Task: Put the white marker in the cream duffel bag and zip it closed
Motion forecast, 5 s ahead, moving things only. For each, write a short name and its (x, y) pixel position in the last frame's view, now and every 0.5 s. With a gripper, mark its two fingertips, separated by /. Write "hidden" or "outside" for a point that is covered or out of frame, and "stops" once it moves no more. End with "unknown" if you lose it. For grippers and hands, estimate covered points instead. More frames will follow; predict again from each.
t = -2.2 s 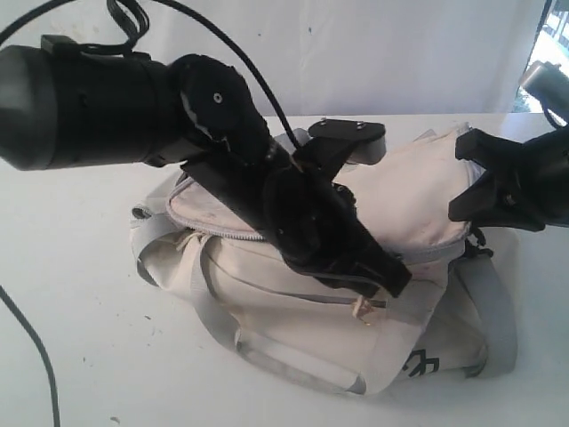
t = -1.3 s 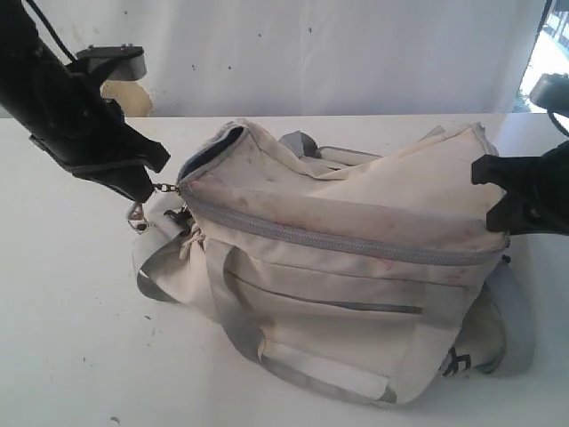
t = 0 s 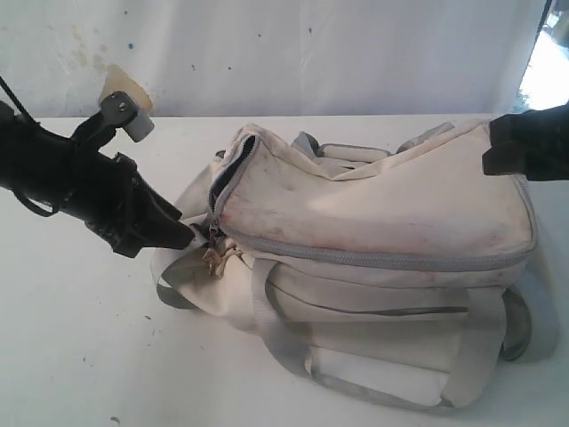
cream duffel bag: (365, 262) (365, 262) (365, 262) (365, 262) (363, 263) (362, 263) (362, 262) (358, 261) (355, 260) (354, 278) (353, 279)
robot's left gripper: (180, 223)/(192, 246) (205, 234)/(221, 261) (219, 254)/(220, 257) (212, 239)/(213, 240) (186, 219)/(186, 220) (198, 188)/(199, 189) (213, 159)/(214, 160) (202, 137)/(203, 137) (186, 135)/(187, 136) (158, 77)/(158, 77) (175, 154)/(188, 169)
robot's right gripper: (482, 165)/(523, 170) (448, 180)/(483, 185) (443, 180)/(477, 185) (395, 185)/(429, 181) (306, 216)/(339, 193) (239, 238)/(281, 200) (236, 223)/(259, 200) (242, 221)/(246, 218) (240, 225)/(243, 222) (241, 265)/(244, 262) (244, 233)/(247, 230)

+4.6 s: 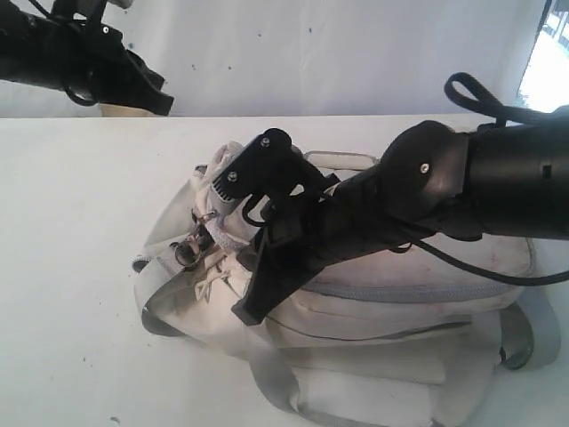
robot's left gripper: (164, 87)/(164, 87) (173, 162)/(190, 182) (186, 204)/(200, 223) (212, 210)/(219, 217) (199, 188)/(201, 190) (191, 116)/(192, 116) (180, 181)/(190, 197) (199, 192)/(215, 209) (214, 191)/(225, 211) (227, 204)/(236, 222) (217, 211)/(220, 220)
robot's right gripper: (241, 262)/(244, 259) (245, 232)/(248, 229) (245, 231)/(248, 229) (245, 232)/(248, 229) (245, 231)/(248, 228) (246, 250)/(249, 247) (247, 235)/(250, 232) (246, 221)/(249, 218) (246, 222)/(249, 220) (246, 222)/(249, 220) (252, 235)/(255, 232)

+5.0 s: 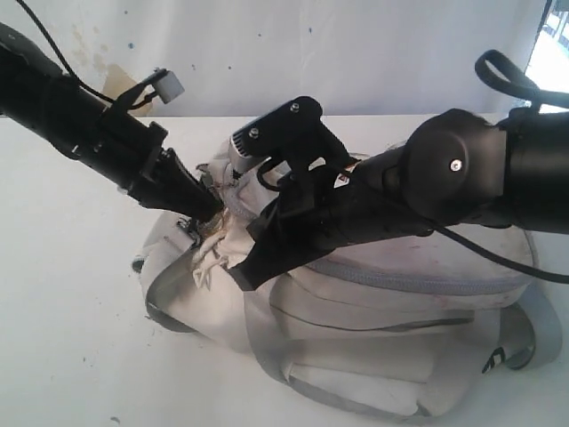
cream duffel bag: (354, 276) (357, 283) (357, 283) (359, 286) (359, 286) (357, 283) (347, 270) (337, 257) (328, 247) (326, 247) (319, 245)
robot's left gripper: (217, 211)/(220, 220) (222, 156)/(223, 155) (201, 182)/(208, 185) (191, 143)/(222, 133) (223, 141)/(256, 142) (237, 168)/(262, 171) (245, 138)/(247, 138) (210, 104)/(212, 102) (205, 113)/(210, 108) (167, 123)/(191, 114) (170, 159)/(194, 157)
robot's right gripper: (252, 235)/(255, 232) (257, 261)/(260, 258) (257, 262)/(260, 259) (258, 276)/(261, 274) (255, 282)/(265, 273) (255, 283)/(265, 274) (254, 269)/(263, 261) (258, 230)/(262, 227) (257, 230)/(261, 227) (257, 214)/(262, 211) (242, 185)/(246, 183)

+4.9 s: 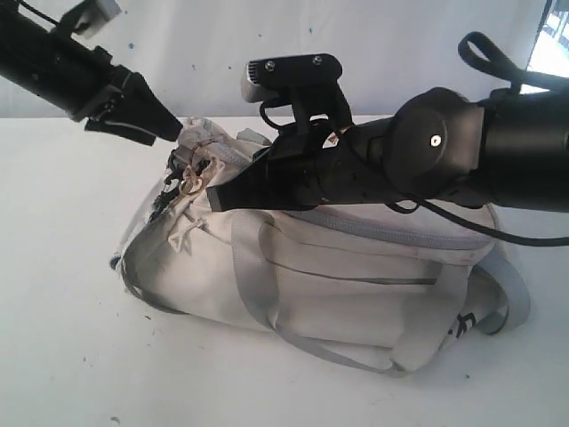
cream duffel bag: (318, 244) (320, 248) (321, 251) (321, 252) (322, 253) (322, 254) (322, 254) (322, 254) (322, 254) (323, 254) (326, 257)
robot's left gripper: (159, 140)/(184, 136) (176, 173)/(199, 172) (178, 165)/(198, 167) (203, 172)/(214, 183) (213, 201)/(220, 206) (216, 203)/(218, 203) (213, 209)/(216, 209) (220, 203)/(228, 202) (210, 186)/(210, 186) (195, 207)/(195, 207) (197, 198)/(197, 198)
robot's right gripper: (243, 180)/(247, 179) (243, 204)/(247, 202) (245, 205)/(249, 204) (245, 209)/(249, 207) (245, 213)/(249, 211) (245, 213)/(249, 211) (245, 214)/(249, 212) (245, 213)/(249, 211) (251, 215)/(255, 212) (256, 218)/(259, 215) (257, 220)/(261, 217)

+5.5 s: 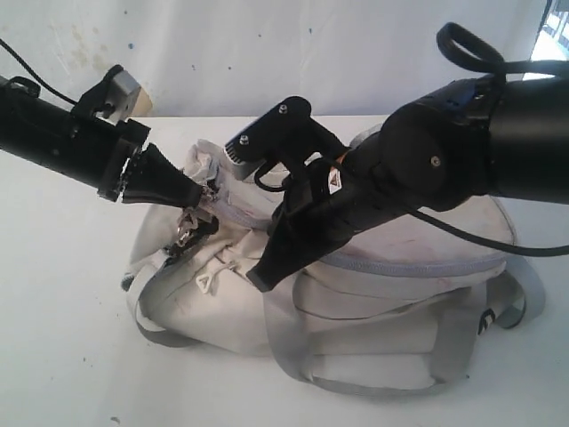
cream duffel bag: (333, 259) (349, 268) stops
robot's left gripper: (199, 201)/(199, 201) (197, 156)/(197, 156) (178, 213)/(188, 208) (180, 254)/(196, 241) (186, 248)/(197, 257) (204, 249)/(216, 270) (220, 256)/(231, 280) (222, 266)/(226, 276) (216, 236)/(219, 243) (227, 211)/(232, 214) (238, 184)/(243, 185)
robot's right gripper: (283, 241)/(286, 238) (318, 277)/(321, 274) (303, 264)/(312, 255) (292, 263)/(323, 242) (286, 245)/(318, 225) (285, 243)/(318, 223) (282, 237)/(315, 217) (282, 237)/(315, 217) (280, 243)/(312, 221) (240, 264)/(293, 235) (246, 251)/(277, 235)

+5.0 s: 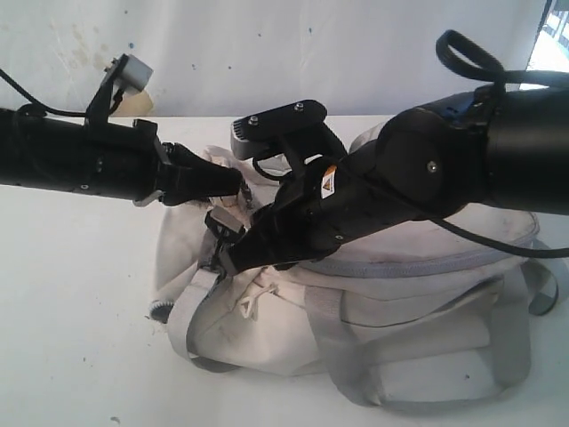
cream duffel bag: (351, 266) (349, 266) (349, 266) (325, 254) (298, 236) (301, 239) stops
robot's left gripper: (238, 184)/(243, 185) (239, 164)/(243, 162) (204, 153)/(207, 150) (147, 81)/(150, 79) (134, 58)/(137, 56) (122, 68)/(157, 59) (95, 126)/(112, 125) outside outside outside outside
robot's right gripper: (246, 251)/(277, 235) (266, 250)/(270, 248) (270, 252)/(274, 249) (267, 246)/(270, 244) (269, 216)/(272, 214) (233, 216)/(287, 198) (342, 208)/(352, 207) (478, 206)/(478, 206) (518, 249)/(518, 249) outside outside

